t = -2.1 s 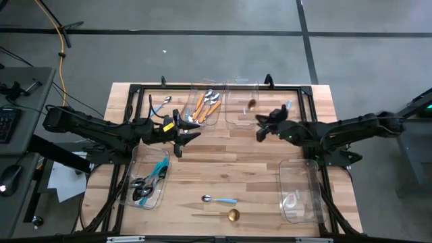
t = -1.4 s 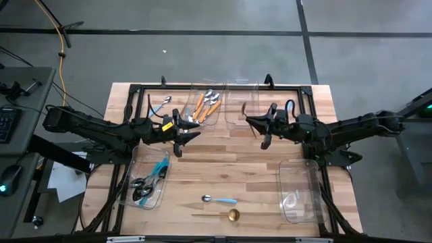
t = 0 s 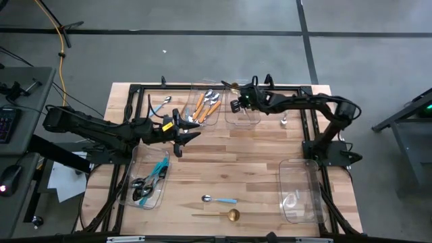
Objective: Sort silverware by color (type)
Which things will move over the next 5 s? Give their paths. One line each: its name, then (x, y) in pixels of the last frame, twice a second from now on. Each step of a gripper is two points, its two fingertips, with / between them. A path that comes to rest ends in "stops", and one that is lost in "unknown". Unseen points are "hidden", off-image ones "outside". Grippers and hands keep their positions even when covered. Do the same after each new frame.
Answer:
gold spoon: (240, 99) (241, 103) (242, 106) stops
robot's right gripper: (239, 98)/(239, 98) (240, 103)/(240, 103) (240, 104)/(241, 104) (240, 105)/(241, 104) (241, 106)/(242, 105) (241, 105)/(242, 105) (238, 106)/(244, 104) (236, 97)/(242, 92) (244, 110)/(249, 104) (246, 129)/(247, 120) (246, 136)/(246, 127)

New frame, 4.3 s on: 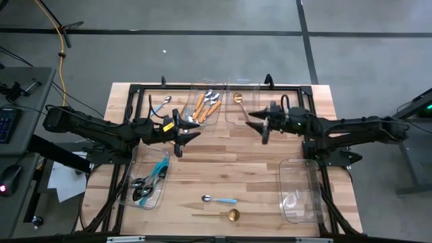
robot's left gripper: (200, 126)/(201, 133) (200, 125)/(201, 132) (200, 125)/(201, 132) (198, 120)/(199, 126) (168, 120)/(170, 125) (158, 127)/(160, 132) (157, 127)/(162, 129) (159, 124)/(164, 124) (154, 130)/(159, 129) (156, 133)/(161, 132) (154, 134)/(159, 133)
robot's right gripper: (246, 121)/(248, 114) (246, 135)/(246, 126) stops

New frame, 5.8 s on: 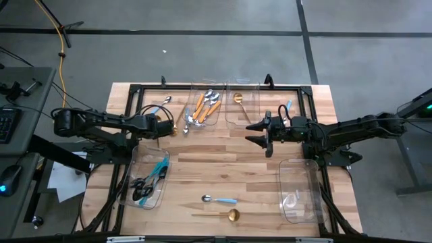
gold spoon: (158, 130) (157, 129) (157, 125) (169, 107) (175, 97) (183, 107) (191, 118) (198, 129) (202, 130) (210, 131) (218, 132)
robot's left gripper: (156, 132)/(156, 132) (156, 131)/(156, 131) (157, 126)/(157, 125) (170, 108)/(170, 108) (176, 95)/(176, 95) (189, 119)/(189, 119) (201, 131)/(201, 131) (201, 132)/(201, 132) (200, 131)/(200, 131) (214, 132)/(214, 132) (220, 134)/(220, 134)
robot's right gripper: (245, 137)/(246, 128) (245, 137)/(246, 128) (245, 137)/(246, 128) (245, 137)/(246, 128) (245, 137)/(246, 128) (245, 137)/(246, 128) (242, 137)/(242, 128) (239, 138)/(239, 129) (239, 138)/(239, 129) (233, 139)/(233, 130) (219, 145)/(219, 136)

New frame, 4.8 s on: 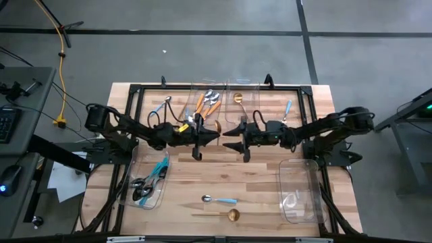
gold spoon: (218, 132) (219, 132) (219, 132) (219, 132) (227, 128) (236, 123) (245, 118) (251, 122) (245, 107) (242, 101) (241, 99)
robot's left gripper: (220, 134)/(220, 134) (220, 134)/(220, 134) (220, 135)/(220, 135) (220, 134)/(220, 135) (220, 132)/(220, 136) (219, 129)/(219, 139) (194, 118)/(195, 127) (192, 122)/(192, 132) (192, 122)/(192, 132) (191, 120)/(192, 129) (191, 119)/(191, 128)
robot's right gripper: (223, 143)/(223, 135) (216, 147)/(216, 138) (216, 142)/(216, 140) (216, 141)/(216, 140) (216, 141)/(216, 141) (217, 141)/(217, 141) (241, 124)/(241, 124) (246, 129)/(246, 129) (242, 119)/(242, 119) (243, 92)/(243, 92) (245, 104)/(246, 104)

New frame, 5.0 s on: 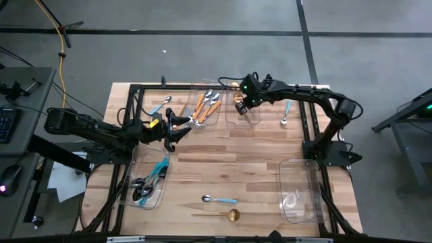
robot's left gripper: (191, 119)/(191, 128) (191, 119)/(191, 128) (191, 119)/(191, 128) (191, 119)/(191, 128) (191, 119)/(191, 128) (192, 120)/(192, 129) (192, 122)/(193, 131) (192, 122)/(193, 131) (193, 122)/(194, 131) (186, 112)/(192, 118) (172, 117)/(179, 122)
robot's right gripper: (245, 104)/(246, 104) (245, 107)/(245, 107) (244, 107)/(245, 107) (243, 107)/(245, 107) (244, 100)/(245, 99) (245, 122)/(245, 120) (245, 133)/(245, 131) stops

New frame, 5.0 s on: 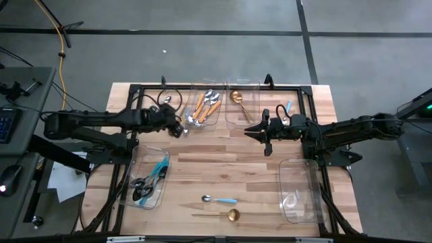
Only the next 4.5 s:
gold spoon: (178, 121) (178, 121) (178, 121) (178, 121) (178, 121) (176, 120) (173, 118) (169, 117) (178, 115) (185, 114)
robot's left gripper: (172, 117)/(179, 122) (170, 112)/(178, 116) (178, 111)/(185, 115) (176, 109)/(184, 114) (169, 116)/(176, 119) (172, 119)/(178, 122) (173, 121)/(174, 121) (170, 118)/(170, 118) (178, 103)/(178, 103) (189, 120)/(189, 120)

